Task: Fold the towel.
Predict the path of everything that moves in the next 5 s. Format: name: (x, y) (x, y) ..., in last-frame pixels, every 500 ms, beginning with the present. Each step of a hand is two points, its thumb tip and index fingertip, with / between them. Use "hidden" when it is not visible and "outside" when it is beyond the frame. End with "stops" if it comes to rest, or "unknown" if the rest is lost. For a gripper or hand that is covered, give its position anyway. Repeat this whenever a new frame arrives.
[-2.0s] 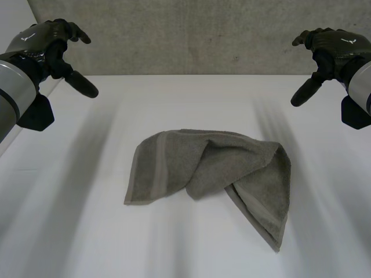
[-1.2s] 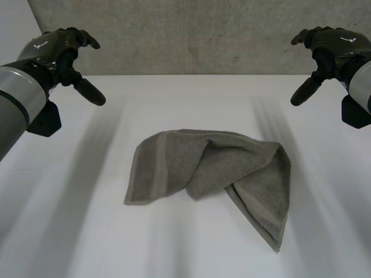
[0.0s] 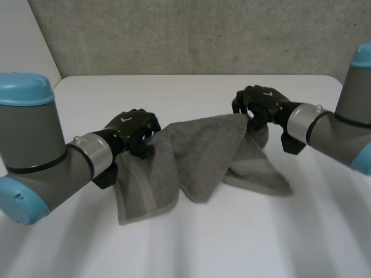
grey towel: (195, 162) (189, 162) (188, 162) (189, 162) (185, 159) (185, 159) (189, 156) (192, 152) (189, 151) (185, 150) (173, 93)
left hand: (151, 152)/(158, 131) (136, 153)/(141, 128) (134, 167)/(143, 143) (136, 184)/(149, 162) (144, 196)/(157, 160) (143, 190)/(152, 159) (138, 178)/(144, 154) (132, 166)/(136, 149) (131, 152)/(136, 134) (126, 148)/(129, 133) (97, 50)/(104, 22)
right hand: (250, 127)/(236, 111) (261, 144)/(242, 104) (255, 162)/(239, 129) (246, 180)/(234, 162) (249, 153)/(242, 141) (247, 153)/(240, 141) (258, 155)/(248, 127) (269, 157)/(255, 113) (213, 196)/(199, 145) (212, 145)/(203, 127) (218, 60)/(200, 35)

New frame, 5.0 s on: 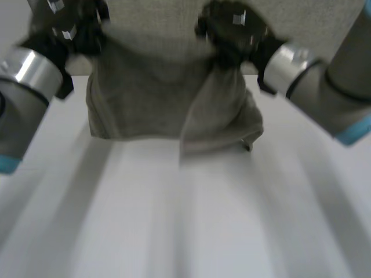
grey towel: (173, 93) (187, 146) (187, 156) (185, 155) (182, 154) (183, 147) (182, 149) (173, 118) (159, 61) (162, 69) (175, 122)
left hand: (97, 50)/(104, 22) (117, 135)/(126, 115) (115, 147)/(124, 129) (108, 141)/(118, 123) (101, 136)/(111, 117) (95, 134)/(104, 115) (95, 138)/(104, 121) (89, 103)/(97, 88) (77, 38)/(84, 25) (83, 54)/(89, 40) (101, 124)/(107, 108)
right hand: (218, 60)/(200, 35) (217, 165)/(197, 122) (218, 190)/(201, 143) (218, 196)/(207, 147) (218, 201)/(214, 151) (252, 164)/(244, 131) (256, 159)/(250, 137) (253, 121)/(248, 104) (261, 44)/(253, 30) (265, 60)/(253, 43) (266, 140)/(249, 115)

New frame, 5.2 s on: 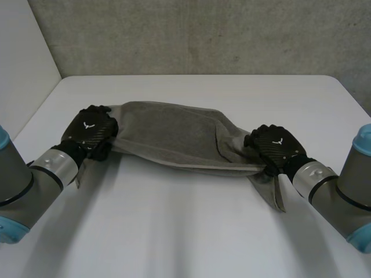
grey towel: (180, 142) (178, 148) (174, 155) (174, 155) (173, 155) (179, 103) (184, 51) (184, 104) (183, 127) (186, 79) (188, 74)
left hand: (108, 152)/(114, 135) (107, 160)/(114, 139) (112, 177)/(122, 144) (101, 194)/(111, 154) (91, 178)/(95, 160) (77, 103)/(81, 88) (63, 28)/(68, 15) (93, 103)/(96, 88) (89, 120)/(96, 104) outside outside
right hand: (267, 171)/(247, 144) (269, 192)/(252, 159) (266, 210)/(249, 174) (262, 200)/(249, 167) (264, 190)/(259, 173) outside outside (281, 122)/(271, 104) (302, 119)/(291, 101) outside outside

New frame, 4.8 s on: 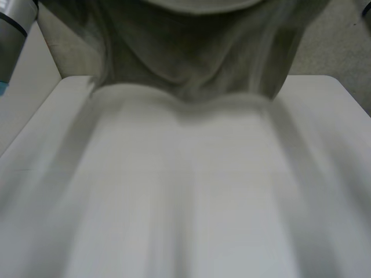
grey towel: (188, 42) (188, 122) (214, 144) (217, 158) (213, 153) (208, 147) (208, 148) (208, 149) (215, 153) (224, 155) (199, 156)
left hand: outside (103, 124)/(112, 107) (109, 156)/(122, 141) (112, 161)/(126, 145) (117, 157)/(132, 131) (121, 153)/(139, 116) (117, 174)/(137, 132) (114, 187)/(131, 143) (117, 190)/(131, 149) (115, 187)/(129, 144) (109, 174)/(121, 128)
right hand: outside (285, 122)/(273, 105) (340, 116)/(329, 100) (336, 130)/(325, 119) (312, 127)/(301, 111) (288, 125)/(276, 104) (303, 152)/(286, 117) (313, 170)/(295, 136) (331, 158)/(319, 139) (325, 114)/(312, 95) (179, 136)/(162, 116)

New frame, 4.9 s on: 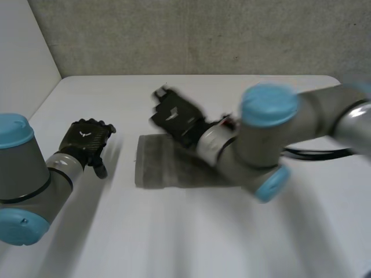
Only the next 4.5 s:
grey towel: (199, 155) (197, 158) (198, 158) (202, 161) (201, 164) (193, 165) stops
left hand: (103, 177)/(115, 131) (133, 163)/(144, 115) (178, 159)/(188, 114) (149, 163)/(158, 116) (123, 162)/(127, 114) (123, 143)/(122, 94) (159, 150)/(166, 103) (174, 158)/(184, 111) (162, 157)/(170, 107) (155, 157)/(162, 104)
right hand: (169, 133)/(155, 118) (218, 145)/(188, 108) (256, 184)/(240, 163) (251, 167)/(236, 144) (220, 162)/(202, 139) (187, 173)/(161, 134) (221, 164)/(205, 116) (233, 158)/(222, 111) (231, 153)/(218, 105) (230, 151)/(215, 101)

